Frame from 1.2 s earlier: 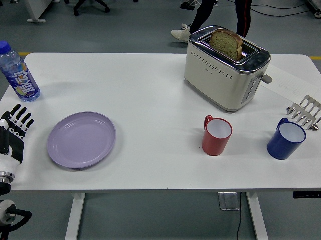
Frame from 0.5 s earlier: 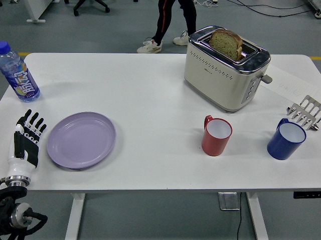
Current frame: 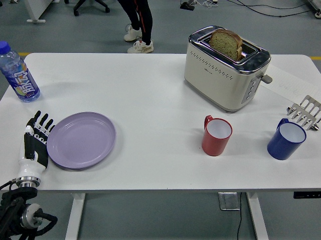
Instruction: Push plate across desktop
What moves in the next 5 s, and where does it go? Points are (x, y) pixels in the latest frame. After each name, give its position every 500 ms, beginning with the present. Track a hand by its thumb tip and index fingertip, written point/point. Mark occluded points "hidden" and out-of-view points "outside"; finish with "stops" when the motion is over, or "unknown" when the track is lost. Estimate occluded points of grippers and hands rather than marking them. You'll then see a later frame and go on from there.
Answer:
purple plate: (81, 140) (88, 140) (98, 141) (106, 142) (115, 143) (123, 145) (131, 147) (140, 149) (148, 152) (154, 155) (158, 156)
black and white robot hand: (32, 119)/(39, 112) (39, 118)/(46, 110) (48, 117)/(55, 109) (57, 116)/(65, 108) (66, 116)/(74, 108) (75, 116)/(84, 108) (83, 118)/(92, 109) (92, 119)/(102, 111) (101, 121)/(111, 113) (109, 121)/(119, 113) (113, 121)/(123, 112)

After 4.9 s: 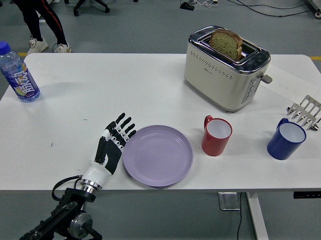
black and white robot hand: (113, 122)/(124, 113) (109, 118)/(120, 109) (63, 103)/(73, 94) (3, 101)/(16, 94) outside outside outside outside outside outside outside

